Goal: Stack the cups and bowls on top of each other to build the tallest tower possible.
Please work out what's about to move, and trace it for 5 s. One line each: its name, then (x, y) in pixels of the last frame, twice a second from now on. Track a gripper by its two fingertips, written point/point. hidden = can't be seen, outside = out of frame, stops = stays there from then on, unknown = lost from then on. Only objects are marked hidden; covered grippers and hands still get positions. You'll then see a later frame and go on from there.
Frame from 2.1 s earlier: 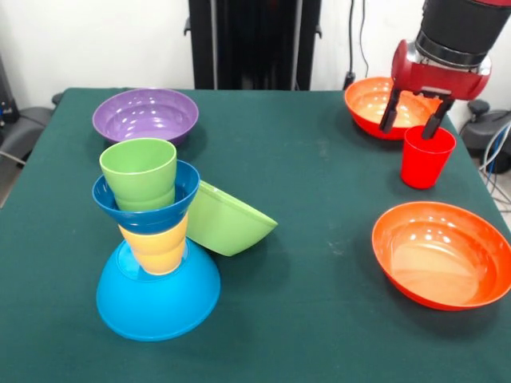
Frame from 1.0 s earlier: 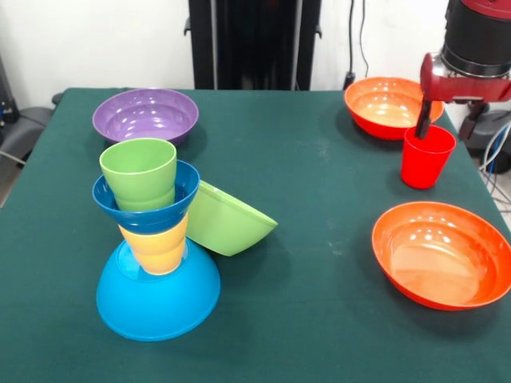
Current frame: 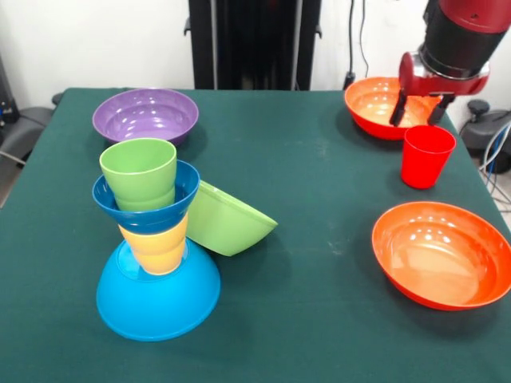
red cup: (426, 156) (426, 156) (426, 156) (426, 156) (426, 156) (426, 156) (426, 156) (426, 156) (425, 149) (427, 153) (425, 140)
gripper: (432, 125)/(404, 125) (408, 127)/(381, 127) (414, 137)/(387, 138) (429, 145)/(403, 147) (423, 151)/(398, 153) (419, 153)/(394, 155) (419, 153)/(395, 155) (419, 155)/(394, 157) (407, 157)/(402, 158) (407, 160)/(407, 160) (403, 142)/(403, 142)

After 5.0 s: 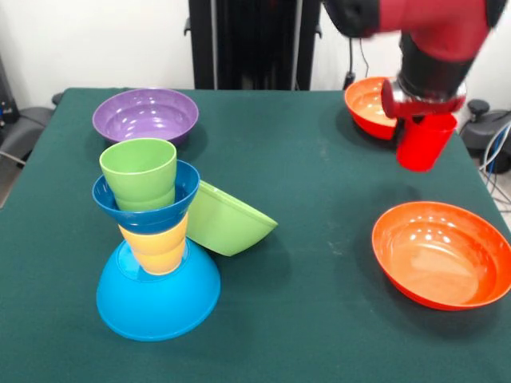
red cup: (425, 140) (385, 80) (294, 37) (172, 42) (103, 56) (109, 76) (122, 83) (118, 84) (111, 92) (111, 104) (121, 113)
gripper: (405, 151)/(405, 151) (382, 110)/(382, 110) (301, 46)/(301, 46) (173, 33)/(173, 33) (72, 54)/(72, 54) (75, 75)/(75, 75) (98, 92)/(98, 92) (92, 90)/(92, 90) (84, 96)/(84, 96) (81, 106)/(81, 106) (89, 117)/(89, 117)

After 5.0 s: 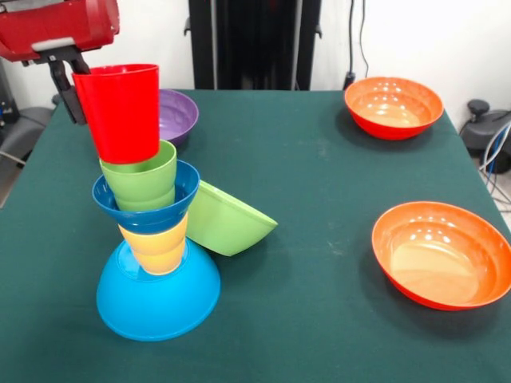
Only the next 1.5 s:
red cup: (121, 113) (133, 121) (138, 123) (142, 121)
gripper: (92, 119)/(92, 119) (105, 127)/(105, 127) (112, 131)/(112, 131) (118, 126)/(118, 126)

